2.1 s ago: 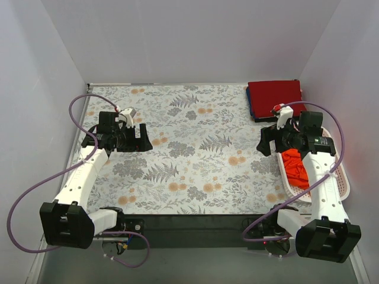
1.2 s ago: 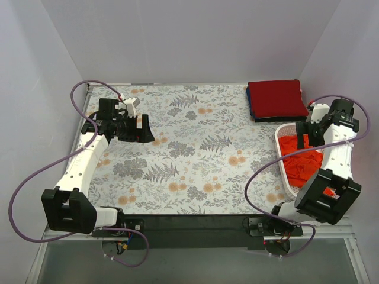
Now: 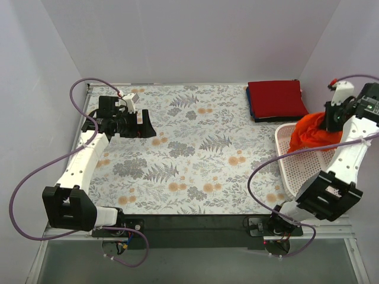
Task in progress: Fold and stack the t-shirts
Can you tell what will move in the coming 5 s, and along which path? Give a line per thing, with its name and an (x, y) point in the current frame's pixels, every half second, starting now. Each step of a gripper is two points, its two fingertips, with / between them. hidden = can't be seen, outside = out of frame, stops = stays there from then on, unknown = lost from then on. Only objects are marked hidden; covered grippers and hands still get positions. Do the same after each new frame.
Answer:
orange t-shirt: (313, 133) (244, 111) (201, 147) (197, 151) (197, 151) (196, 150) (184, 123) (194, 147) (195, 163) stops
robot's left gripper: (139, 134)/(156, 133) (135, 119)/(151, 116) (133, 132)/(150, 133) (153, 151)/(162, 154) (153, 153)/(163, 158) (155, 154)/(156, 155) (123, 113)/(124, 114) (121, 176)/(129, 179) (152, 142)/(159, 144) (154, 144)/(162, 146) (160, 143)/(167, 144)
robot's right gripper: (323, 127)/(323, 127) (249, 101)/(250, 100) (226, 143)/(235, 130) (233, 157)/(241, 150) (227, 161)/(234, 156) (234, 153)/(234, 153) (243, 115)/(243, 115) (249, 174)/(252, 171) (248, 157)/(253, 153) (238, 130)/(245, 125) (232, 134)/(235, 132)

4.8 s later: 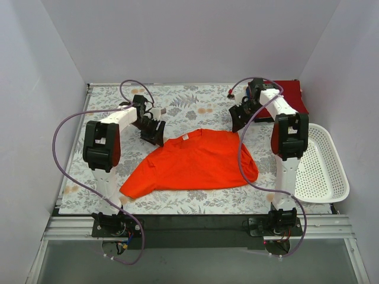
orange t-shirt: (195, 163) (195, 163) (194, 130) (191, 134) (181, 149) (183, 152) (186, 156) (189, 160) (188, 163) (187, 167) (187, 167)
robot's left gripper: (156, 144)/(164, 146) (165, 145)/(167, 145) (164, 107)/(165, 107) (150, 140)/(151, 141) (126, 157)/(131, 159) (136, 151)/(143, 151) (135, 157)/(141, 158) (128, 119)/(137, 118) (131, 133)/(139, 131) (129, 127)/(138, 125) (140, 121)/(150, 122)
robot's right gripper: (233, 132)/(240, 127) (233, 134)/(233, 134) (240, 100)/(240, 100) (223, 164)/(223, 162) (218, 142)/(219, 138) (228, 143)/(228, 142) (236, 193)/(236, 190) (228, 112)/(232, 107) (225, 141)/(226, 140) (228, 161)/(230, 156) (239, 137)/(245, 130)

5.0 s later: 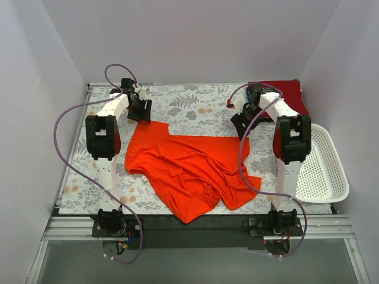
orange t-shirt: (187, 167) (187, 167) (187, 167) (187, 167) (187, 167) (187, 167) (187, 167) (190, 164) (191, 135) (187, 89) (182, 86)
robot's left gripper: (140, 121)/(150, 122) (139, 121)/(149, 122) (140, 120)/(150, 121) (139, 120)/(150, 121) (136, 119)/(146, 120) (135, 119)/(146, 121) (136, 122)/(147, 124) (148, 125)/(148, 125) (125, 71)/(126, 71) (104, 28)/(105, 29) (114, 30)/(115, 30)
robot's right gripper: (240, 139)/(247, 132) (246, 144)/(250, 139) (244, 141)/(249, 137) (247, 140)/(247, 140) (245, 140)/(245, 140) (245, 140)/(245, 140) (245, 140)/(245, 140) (244, 129)/(244, 129) (254, 72)/(254, 72) (271, 31)/(271, 31) (244, 30)/(244, 30)

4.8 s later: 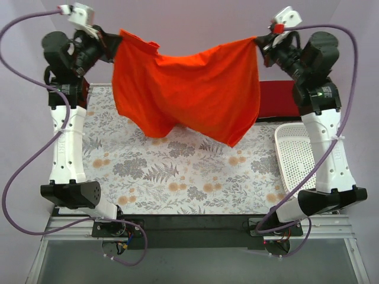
orange t-shirt: (187, 90) (175, 80) (177, 77) (169, 86) (171, 129) (185, 175) (189, 180) (186, 168) (183, 158) (182, 158) (181, 157)
robot's left gripper: (122, 36)/(123, 36) (102, 13)/(103, 13) outside (53, 28)/(56, 28) (4, 52)/(8, 52) (116, 114)/(118, 114) (129, 127)/(130, 127) (132, 105)/(135, 106) (126, 108)/(137, 110) (131, 153)/(140, 153) (118, 154)/(125, 155)
robot's right gripper: (254, 38)/(254, 38) (257, 16)/(257, 16) (268, 7)/(268, 7) (296, 37)/(296, 37) (326, 50)/(326, 50) (249, 108)/(249, 108) (238, 121)/(238, 121) (237, 107)/(237, 106) (230, 106)/(241, 94) (234, 141)/(239, 134) (239, 149)/(242, 145)

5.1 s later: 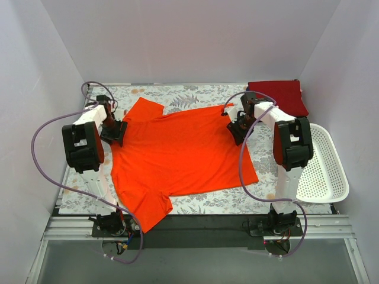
orange t-shirt: (178, 155) (178, 155) (178, 155) (178, 162) stops
robot's left gripper: (112, 144)/(122, 146) (116, 147)/(127, 149) (120, 158)/(131, 159) (119, 167)/(129, 169) (122, 116)/(133, 117) (128, 116)/(138, 115) (129, 114)/(139, 113) (137, 109)/(147, 110) (135, 106)/(145, 107) (135, 106)/(145, 107) (138, 105)/(148, 108)
robot's right gripper: (237, 145)/(241, 140) (236, 145)/(240, 141) (242, 166)/(244, 163) (247, 188)/(249, 185) (234, 131)/(237, 126) (231, 135)/(233, 132) (234, 146)/(236, 143) (231, 110)/(234, 106) (232, 119)/(235, 114) (236, 119)/(239, 115) (238, 117)/(238, 117)

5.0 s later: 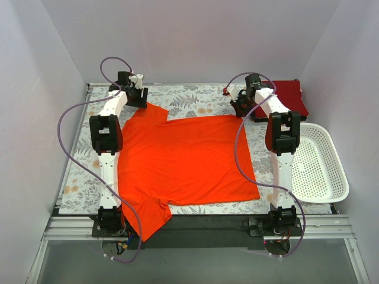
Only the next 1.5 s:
robot's left gripper: (136, 106)/(147, 107) (148, 106)/(149, 107) (146, 105)/(147, 105) (141, 111)/(142, 111)

